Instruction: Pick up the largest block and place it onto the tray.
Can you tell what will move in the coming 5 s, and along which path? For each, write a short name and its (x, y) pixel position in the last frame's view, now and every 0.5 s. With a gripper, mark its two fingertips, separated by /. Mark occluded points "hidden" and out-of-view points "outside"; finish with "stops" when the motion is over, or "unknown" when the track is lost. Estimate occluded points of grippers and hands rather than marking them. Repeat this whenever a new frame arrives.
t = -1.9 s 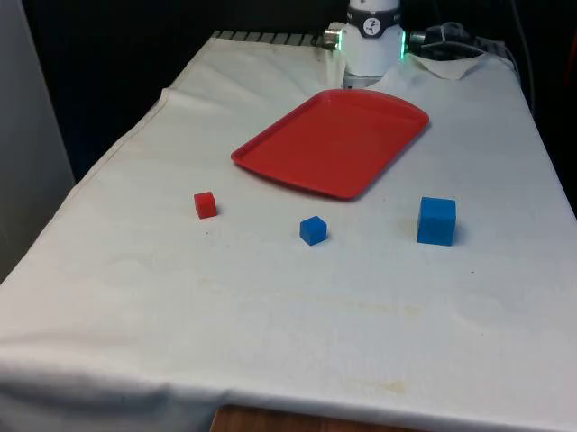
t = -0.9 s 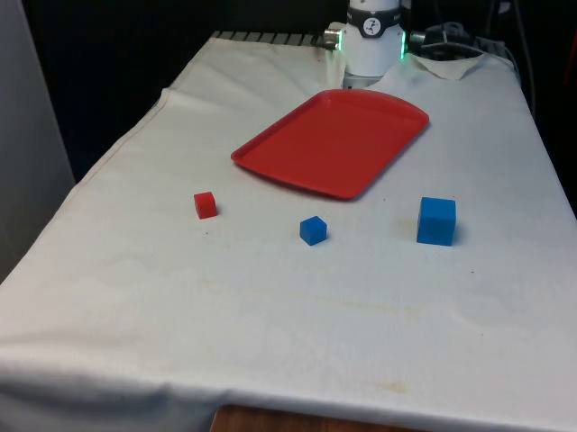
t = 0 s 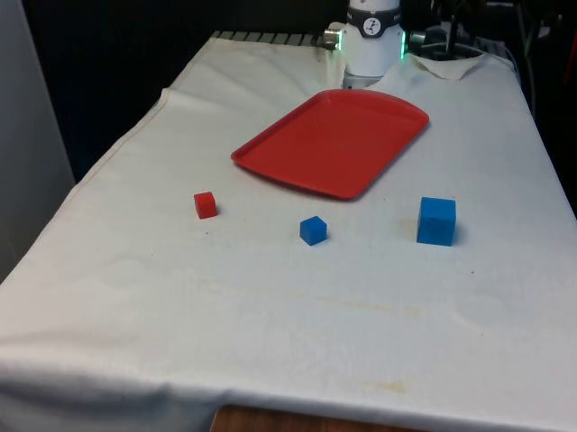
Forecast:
black two-finger gripper: (449, 57)/(526, 58) (432, 86)/(506, 91) (418, 112)/(490, 120) (407, 136)/(476, 145) (403, 152)/(471, 162) (409, 167)/(479, 176) (411, 181)/(479, 190) (410, 195)/(477, 204) (408, 209)/(474, 218) (407, 214)/(472, 222) (415, 222)/(461, 227)

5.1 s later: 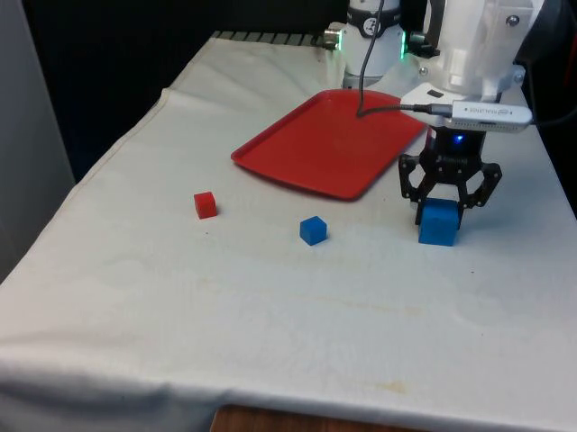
large blue block: (438, 222) (436, 221) (435, 204) (439, 185) (444, 165) (444, 146) (444, 129) (436, 116) (422, 109) (407, 102) (389, 101)
black two-finger gripper: (417, 223)/(458, 229) (416, 223)/(455, 228) (415, 206)/(455, 212) (417, 188)/(460, 192) (421, 168)/(464, 172) (422, 149)/(465, 152) (422, 134)/(464, 135) (415, 122)/(456, 121) (402, 114)/(442, 113) (388, 108)/(426, 105) (370, 107)/(407, 104)

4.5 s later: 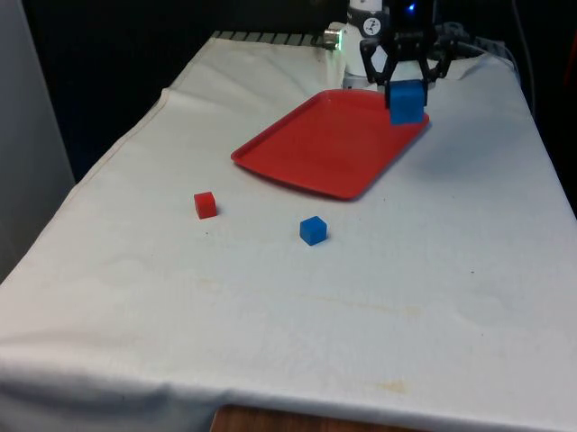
large blue block: (407, 102) (389, 101) (371, 100) (359, 102) (353, 105) (346, 107) (337, 117) (327, 128) (317, 139) (314, 141) (310, 143)
black two-finger gripper: (388, 108)/(426, 105) (370, 107)/(407, 104) (352, 106)/(388, 103) (341, 107)/(376, 104) (335, 110)/(370, 107) (329, 113)/(363, 110) (320, 121)/(353, 120) (310, 131)/(343, 131) (301, 140)/(333, 142) (294, 138)/(334, 140) (288, 136)/(336, 138)

